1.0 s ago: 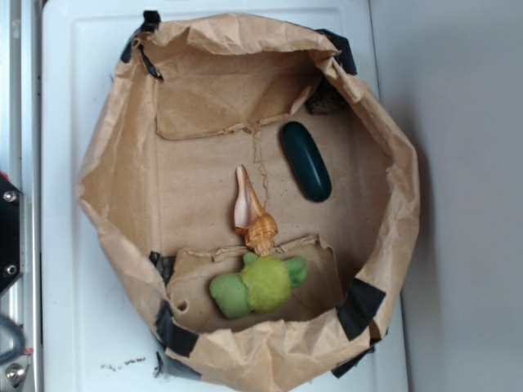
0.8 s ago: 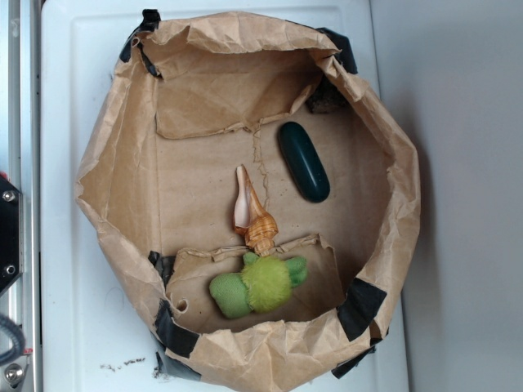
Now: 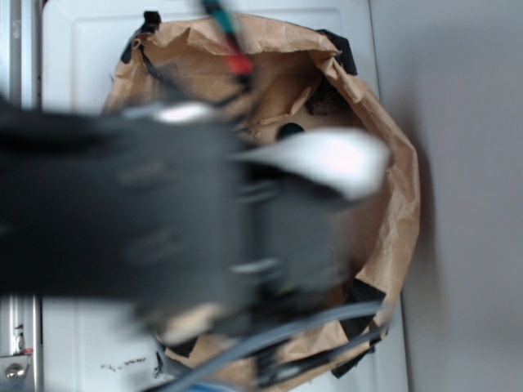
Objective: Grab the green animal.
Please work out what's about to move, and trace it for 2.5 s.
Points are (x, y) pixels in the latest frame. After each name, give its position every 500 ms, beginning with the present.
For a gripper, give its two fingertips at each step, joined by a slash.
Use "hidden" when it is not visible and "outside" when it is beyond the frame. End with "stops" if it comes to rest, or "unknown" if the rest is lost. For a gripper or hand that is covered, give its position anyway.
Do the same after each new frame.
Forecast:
black robot gripper: (260, 180)/(268, 304) (287, 159)/(293, 283) (252, 176)/(261, 285) (248, 196)/(260, 305) (250, 219)/(263, 325) (253, 250)/(263, 314)

